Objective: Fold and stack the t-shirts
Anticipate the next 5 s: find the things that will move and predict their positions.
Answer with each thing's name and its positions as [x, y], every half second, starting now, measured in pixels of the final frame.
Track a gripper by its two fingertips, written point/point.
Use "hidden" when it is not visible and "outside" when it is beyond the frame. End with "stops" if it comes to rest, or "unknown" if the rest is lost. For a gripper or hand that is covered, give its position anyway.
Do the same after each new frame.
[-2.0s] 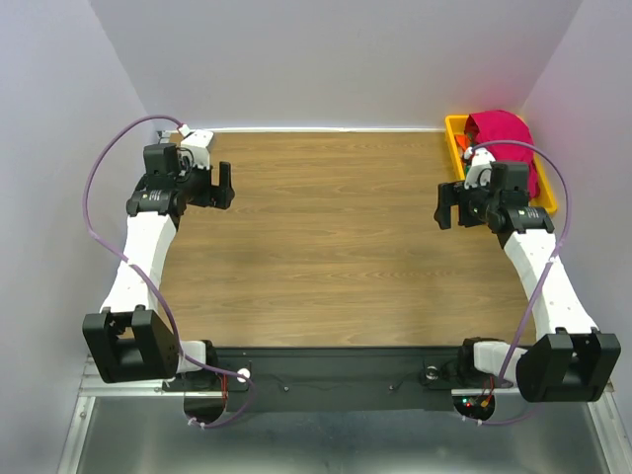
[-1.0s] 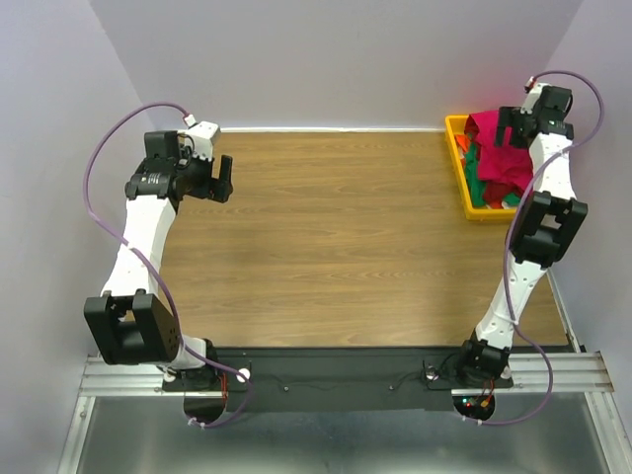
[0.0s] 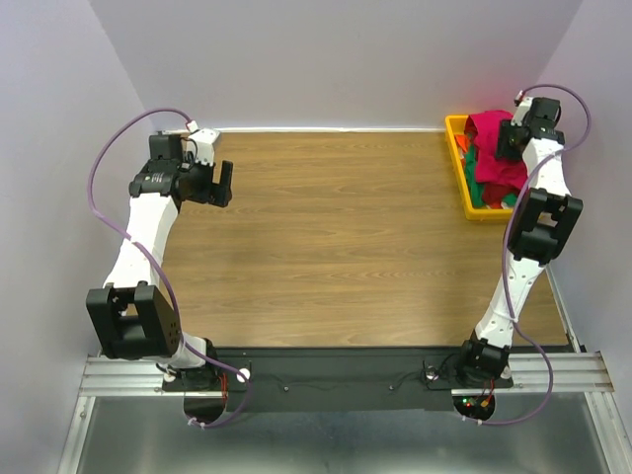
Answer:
bright pink t-shirt: [502, 151] [502, 150] [509, 122] [514, 89] [441, 85] [361, 141] [342, 193] [340, 209] stops
robot's left gripper: [201, 188]/[231, 196] [201, 188]/[231, 197] [200, 184]/[230, 191] [197, 173]/[228, 180] [194, 174]/[224, 179] [186, 168]/[218, 173] [195, 178]/[226, 187] [297, 212]/[311, 239] [337, 224]/[344, 250] [342, 229]/[342, 229] [319, 185]/[319, 185]
robot's right gripper: [497, 154]/[510, 155] [511, 146]/[511, 146] [553, 64]/[553, 64] outside outside [387, 56]/[387, 56] [347, 145]/[366, 140] [395, 202]/[411, 206] [399, 221]/[411, 224] [398, 235]/[409, 236] [382, 234]/[398, 236]

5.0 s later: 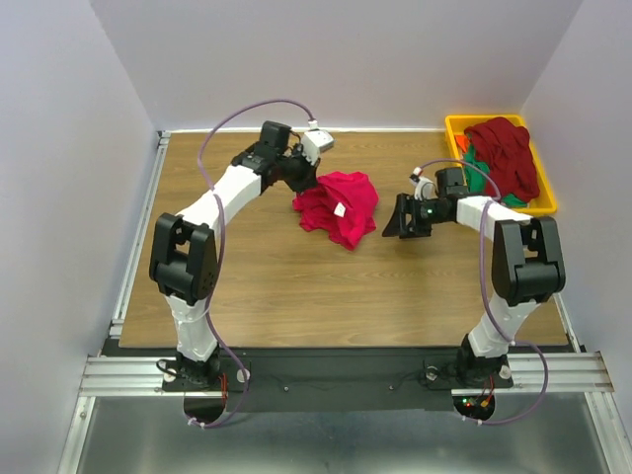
bright pink t-shirt: [339, 206] [336, 205] [332, 200] [366, 184] [390, 158] [369, 209] [336, 256] [329, 266] stops
robot's left gripper: [319, 185]/[319, 185] [307, 185]/[307, 185] [300, 180]/[300, 180] [326, 140]/[326, 140] [366, 125]/[366, 125] [307, 150]/[307, 150] [219, 228]/[220, 227] [198, 220]/[211, 224] [272, 220]/[278, 232] [279, 221]/[284, 234] [278, 218]/[283, 231]
robot's right gripper: [382, 234]/[398, 236] [338, 247]/[354, 242] [364, 219]/[364, 219] [419, 142]/[419, 142] [520, 47]/[520, 47] [415, 65]/[415, 65] [332, 180]/[350, 160] [401, 243]/[418, 227] [416, 241]/[426, 233] [424, 253]/[431, 246] [428, 255]/[431, 252]

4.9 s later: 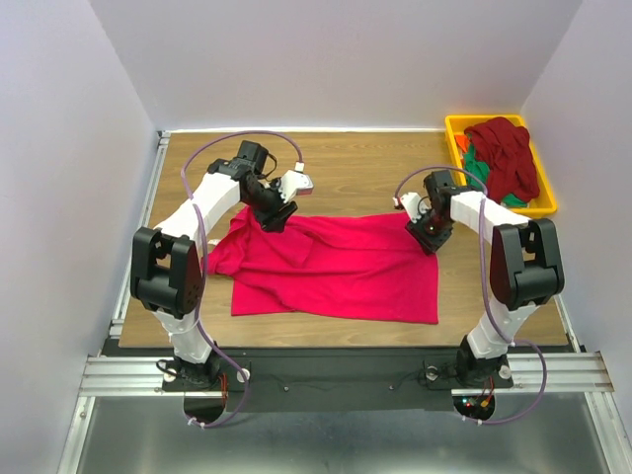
robot's left gripper: [278, 218]/[284, 231] [282, 217]/[287, 231] [299, 230]/[300, 246] [298, 252]/[298, 264] [303, 223]/[303, 237] [305, 229]/[305, 240] [289, 225]/[289, 227] [302, 226]/[302, 239] [296, 244]/[296, 244] [264, 256]/[264, 271] [248, 242]/[245, 261]
robot's right gripper: [427, 254]/[431, 249] [429, 245]/[429, 245] [428, 241]/[428, 241] [429, 237]/[429, 237] [432, 236]/[432, 236] [432, 237]/[432, 237] [434, 240]/[434, 240] [432, 234]/[432, 234] [434, 229]/[434, 229] [435, 230]/[435, 230] [437, 236]/[437, 236]

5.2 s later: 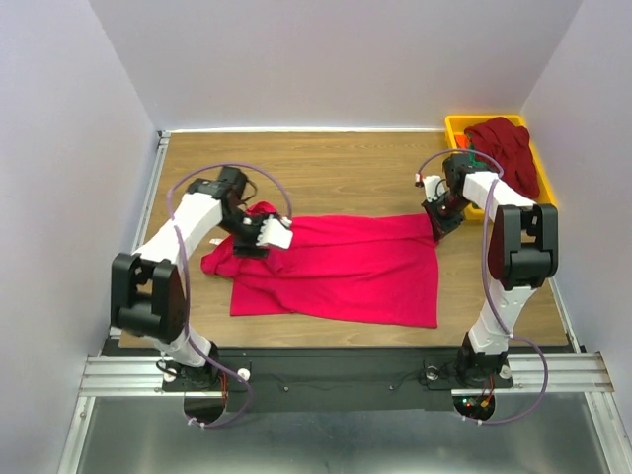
robot's left gripper: [268, 239]/[261, 259] [289, 208]/[285, 226] [274, 205]/[271, 214] [222, 215]/[222, 215] [199, 270]/[195, 290] [223, 233]/[221, 253] [232, 262]/[232, 268] [233, 219]/[233, 220] [257, 226]/[257, 238] [275, 248]/[271, 260] [277, 252]/[274, 261]
robot's right gripper: [436, 240]/[436, 240] [435, 244]/[435, 244] [435, 243]/[435, 243] [438, 234]/[438, 234] [441, 250]/[441, 250] [437, 231]/[437, 231] [436, 214]/[436, 214] [434, 216]/[434, 216] [431, 219]/[431, 219] stops

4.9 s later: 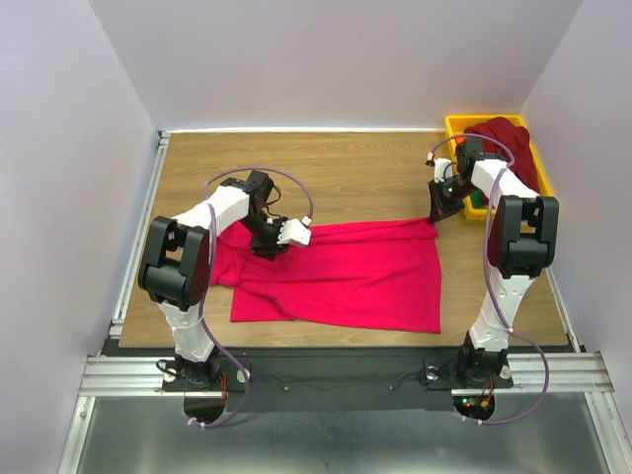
bright pink t-shirt: [329, 273] [329, 273] [329, 273] [326, 271] [326, 255] [333, 220] [294, 143] [330, 157] [357, 215] [345, 277] [327, 258]
robot's left gripper: [278, 249]/[274, 260] [275, 261]/[273, 267] [278, 257]/[276, 263] [252, 211]/[252, 211] [216, 174]/[216, 174] [191, 121]/[191, 121] [133, 63]/[133, 63] [55, 96]/[55, 96] [92, 100]/[92, 100] [192, 200]/[192, 200] [189, 182]/[189, 182]
robot's right gripper: [431, 223]/[431, 223] [431, 224]/[431, 224] [431, 227]/[431, 227] [434, 225]/[434, 225] [443, 191]/[443, 191] [456, 142]/[456, 142] [515, 71]/[515, 71] outside [593, 28]/[593, 28] [439, 146]/[439, 146] [409, 135]/[409, 135]

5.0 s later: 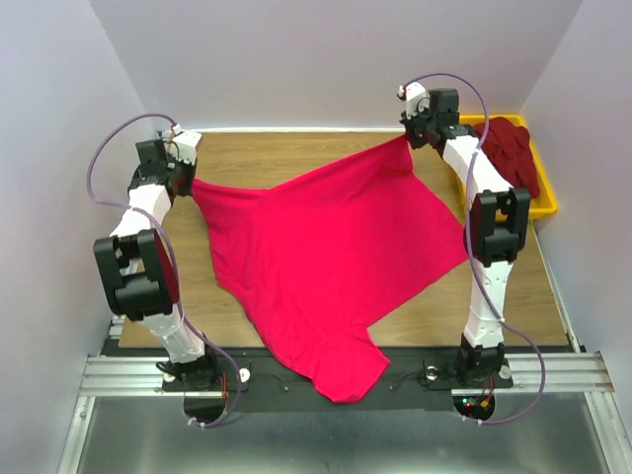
bright pink t-shirt: [327, 258] [316, 233] [319, 235] [323, 242] [327, 249] [331, 254] [331, 255] [331, 254] [322, 247] [310, 238] [301, 228]
robot's left gripper: [189, 182]/[189, 182] [191, 158]/[191, 158] [205, 168]/[205, 168] [210, 202]/[210, 202] [224, 219]/[224, 219] [237, 250]/[237, 250] [239, 261]/[239, 261] [238, 258]/[245, 268] [234, 241]/[241, 245] [219, 206]/[223, 208] [222, 166]/[232, 171]
robot's right gripper: [409, 135]/[409, 135] [403, 129]/[403, 129] [408, 130]/[408, 130] [414, 131]/[414, 131] [419, 147]/[419, 147] [421, 163]/[421, 163] [425, 178]/[425, 178] [427, 184]/[432, 168] [406, 161]/[410, 155] [398, 181]/[403, 174] [392, 173]/[399, 167]

